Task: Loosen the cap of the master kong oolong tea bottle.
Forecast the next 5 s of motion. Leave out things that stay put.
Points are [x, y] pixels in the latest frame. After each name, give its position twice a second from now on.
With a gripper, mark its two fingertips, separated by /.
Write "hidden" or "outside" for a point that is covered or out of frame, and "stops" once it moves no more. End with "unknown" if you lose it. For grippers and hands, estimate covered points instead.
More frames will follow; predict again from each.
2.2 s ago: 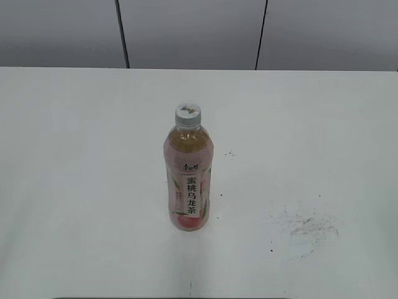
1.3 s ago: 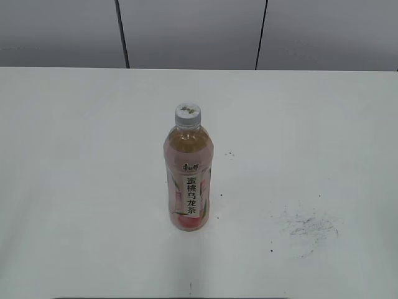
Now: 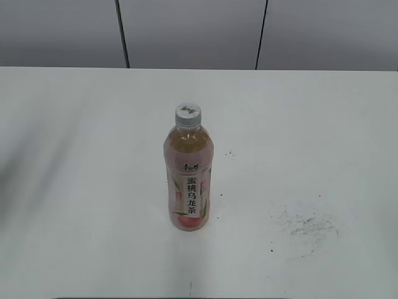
robot's left gripper: outside [23, 10]/[61, 15] [49, 53]/[83, 58] [84, 73]/[111, 90] [107, 128]/[129, 154] [144, 133]/[161, 160] [193, 137]/[210, 164] [209, 135]/[225, 160] [210, 138]/[223, 157] stops

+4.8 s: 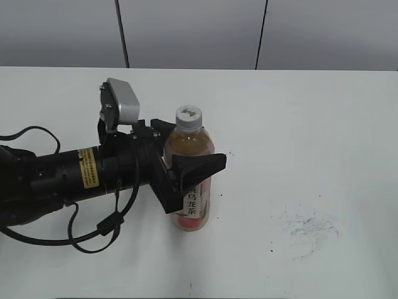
robot's right gripper: outside outside [303, 79]/[322, 60] [193, 77]/[222, 68] [166, 96]/[200, 86] [171, 117]/[204, 106] [171, 120]/[204, 109] [179, 123]/[198, 115] [183, 127]/[193, 112] [193, 128]/[184, 110] [197, 124]/[176, 114]

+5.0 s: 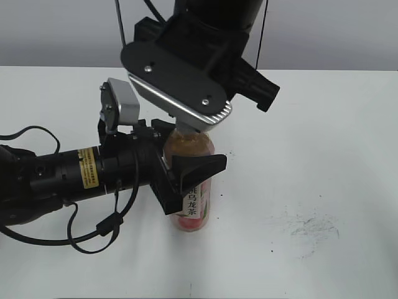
robot's right gripper: [197, 124]/[176, 114] [191, 138]/[169, 103] [174, 124]/[198, 100] [169, 132]/[196, 114] [184, 127]/[195, 113] [193, 129]/[185, 111] [199, 124]/[177, 117] [197, 126]/[174, 109] [181, 114]/[207, 87] [159, 110]/[203, 102] [170, 111]/[213, 103]

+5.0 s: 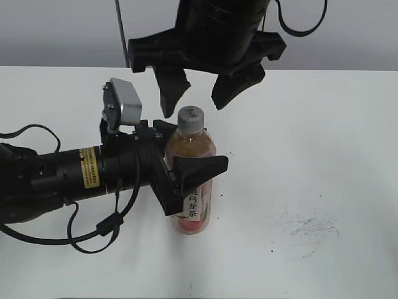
robot's right gripper: [170, 111]/[213, 103] [170, 116]/[211, 108] [180, 122]/[199, 115] [188, 128]/[190, 110] [199, 125]/[184, 110] [200, 123]/[178, 114] [204, 131]/[186, 100] [176, 137]/[194, 105] [174, 124]/[209, 110] [182, 123]/[198, 113] [193, 127]/[186, 109]

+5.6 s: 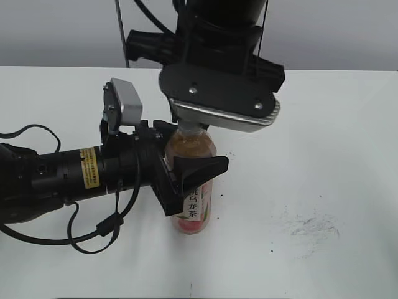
white bottle cap: [191, 116] [191, 116] [191, 116] [191, 116] [191, 116] [191, 116] [190, 116] [190, 115] [191, 115] [189, 113] [183, 109]
robot's right gripper: [200, 120]/[177, 116] [200, 118]/[177, 114] [191, 133]/[171, 93] [178, 118]/[209, 92] [170, 124]/[206, 112] [182, 123]/[197, 112] [193, 126]/[187, 108] [199, 122]/[177, 114] [198, 116]/[175, 116] [198, 113]/[175, 114] [193, 109]/[171, 112]

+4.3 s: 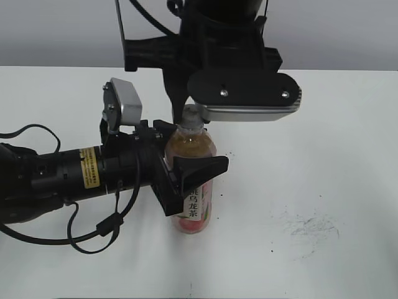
white bottle cap: [192, 115] [186, 110] [218, 116] [282, 131] [334, 155] [329, 193] [327, 200] stops
robot's left gripper: [212, 140]/[225, 161] [212, 140]/[225, 160] [212, 140]/[225, 160] [212, 140]/[225, 160] [212, 139]/[225, 160] [212, 139]/[225, 160] [212, 139]/[225, 159] [213, 139]/[226, 161] [213, 143]/[228, 170] [209, 115]/[226, 144] [187, 75]/[211, 101]
robot's right gripper: [198, 113]/[175, 114] [197, 111]/[175, 113] [192, 95]/[169, 97] [277, 97]/[260, 88] [336, 160]/[334, 148] [323, 200]/[334, 194] [309, 208]/[336, 199] [315, 162]/[345, 154] [328, 131]/[361, 122] stops

